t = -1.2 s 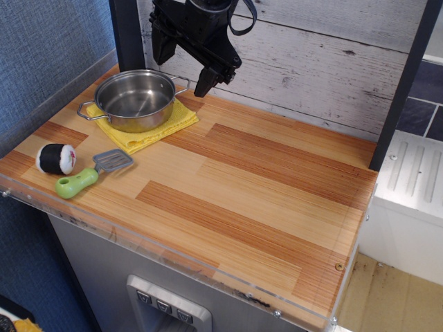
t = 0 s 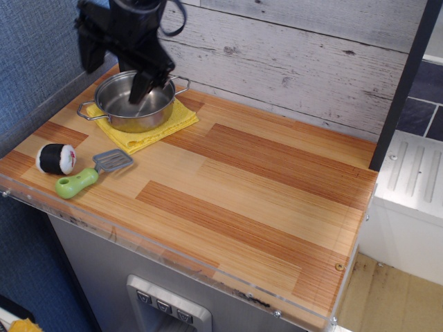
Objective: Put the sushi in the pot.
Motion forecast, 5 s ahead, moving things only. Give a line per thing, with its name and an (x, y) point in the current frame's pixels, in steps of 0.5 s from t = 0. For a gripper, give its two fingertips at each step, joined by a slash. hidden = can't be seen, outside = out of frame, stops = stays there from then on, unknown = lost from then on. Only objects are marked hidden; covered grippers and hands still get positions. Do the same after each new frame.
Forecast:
black and white sushi roll: (56, 159) (56, 159) (56, 159) (51, 160) (48, 160) (63, 131) (79, 103) (110, 93) (129, 100) (136, 100) (143, 100)
black robot gripper: (90, 71)/(134, 102) (59, 111)/(107, 135) (32, 151)/(81, 167) (27, 162)/(73, 177) (30, 166)/(65, 174) (46, 136)/(80, 146) (61, 107)/(96, 118) (93, 98)/(125, 109) (114, 104)/(143, 115) (117, 97)/(152, 109) (119, 89)/(161, 104)

